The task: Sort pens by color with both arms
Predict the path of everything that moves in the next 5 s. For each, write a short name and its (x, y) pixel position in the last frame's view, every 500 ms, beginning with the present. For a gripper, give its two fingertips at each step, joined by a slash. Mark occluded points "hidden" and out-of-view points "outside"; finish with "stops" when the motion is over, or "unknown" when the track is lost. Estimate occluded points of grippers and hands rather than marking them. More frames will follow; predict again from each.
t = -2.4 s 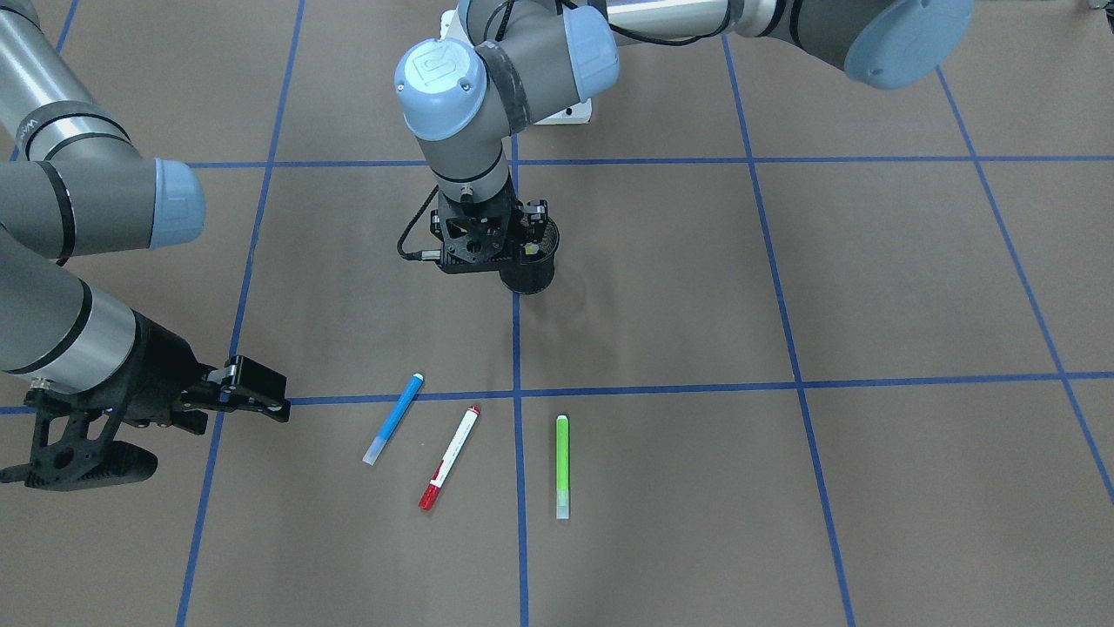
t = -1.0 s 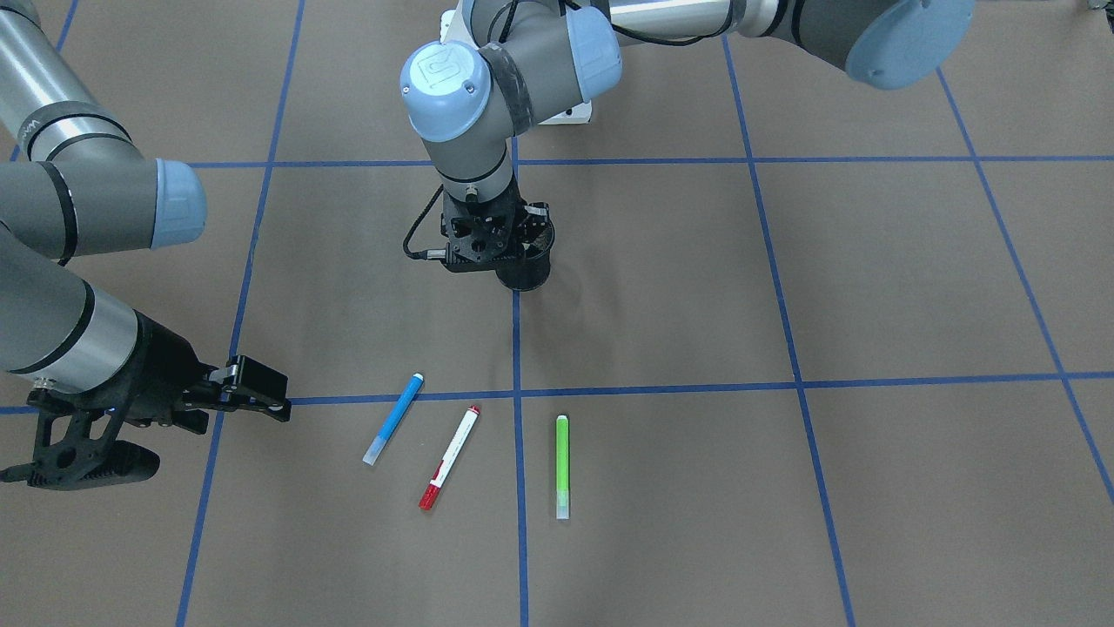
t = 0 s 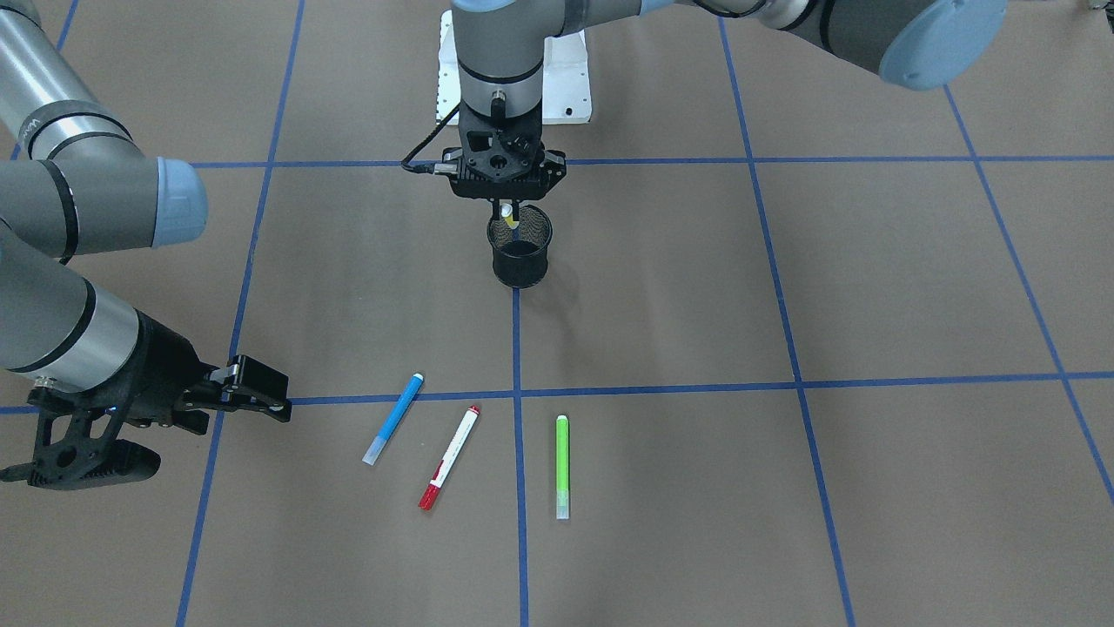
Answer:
yellow highlighter pen: (510, 219) (529, 273) (547, 327) (571, 378) (600, 426) (630, 474) (653, 500) (665, 486) (672, 477) stops
robot's left gripper: (514, 216)/(500, 216) (515, 211)/(499, 208) (562, 281)/(545, 277) (604, 404)/(587, 401) (677, 506)/(662, 504) (700, 507)/(686, 505) (668, 481)/(654, 479) (672, 467)/(623, 458) (659, 441)/(593, 427) (689, 378)/(617, 368) (831, 360)/(752, 344)
robot's right gripper: (286, 414)/(209, 426) (284, 415)/(207, 428) (285, 415)/(208, 427) (287, 414)/(209, 427) (290, 415)/(213, 427) (292, 416)/(214, 428) (293, 416)/(216, 428) (293, 416)/(216, 428) (293, 415)/(215, 428) (277, 407)/(199, 420) (193, 388)/(114, 400)

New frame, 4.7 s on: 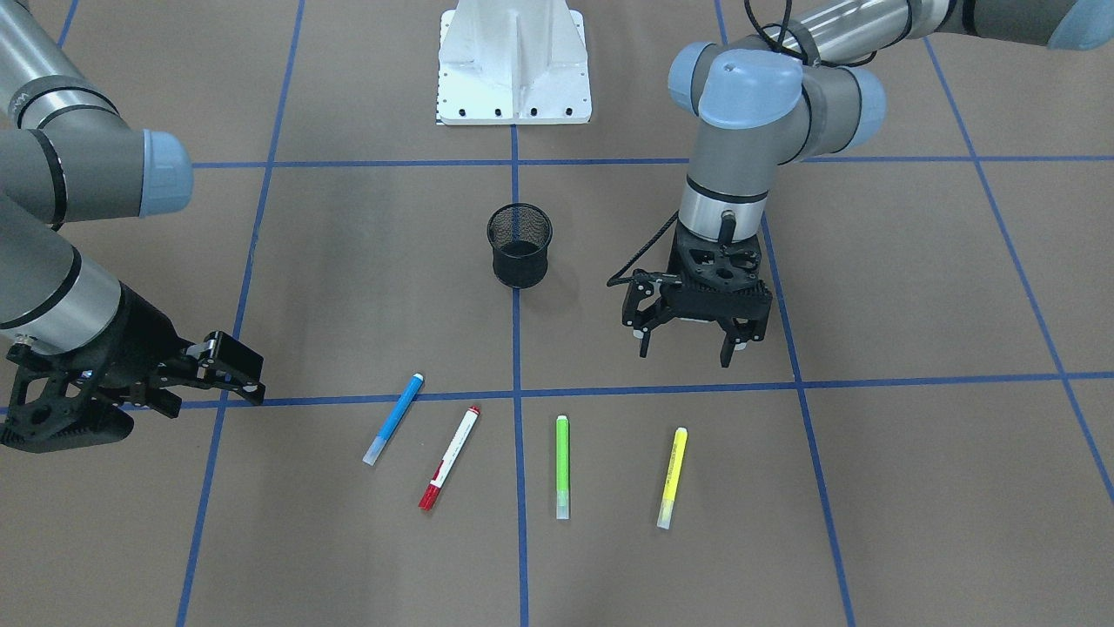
robot's left gripper: (720, 366)/(646, 356) (896, 362)/(816, 342) (1105, 345)/(1020, 319) outside outside outside outside stops
robot's right gripper: (260, 399)/(182, 412) (147, 380)/(67, 395) outside outside outside outside stops

